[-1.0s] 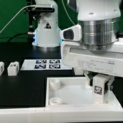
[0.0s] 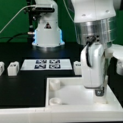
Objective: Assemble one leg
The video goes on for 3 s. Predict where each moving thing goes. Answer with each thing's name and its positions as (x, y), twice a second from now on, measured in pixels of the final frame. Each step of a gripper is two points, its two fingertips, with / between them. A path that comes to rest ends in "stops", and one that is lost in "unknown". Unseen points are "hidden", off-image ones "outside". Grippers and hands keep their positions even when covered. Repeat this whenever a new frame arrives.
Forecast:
white tagged table leg: (101, 90) (101, 90) (101, 90) (100, 90) (100, 90) (98, 90) (97, 90)
white square tabletop: (79, 93) (79, 93) (79, 93) (79, 93) (78, 92) (76, 91) (76, 92)
robot gripper: (99, 86)/(100, 96) (90, 83)/(111, 93) (89, 88)/(111, 89) (92, 86)/(106, 91) (97, 86)/(102, 94) (97, 84)/(98, 95) (97, 83)/(99, 96)

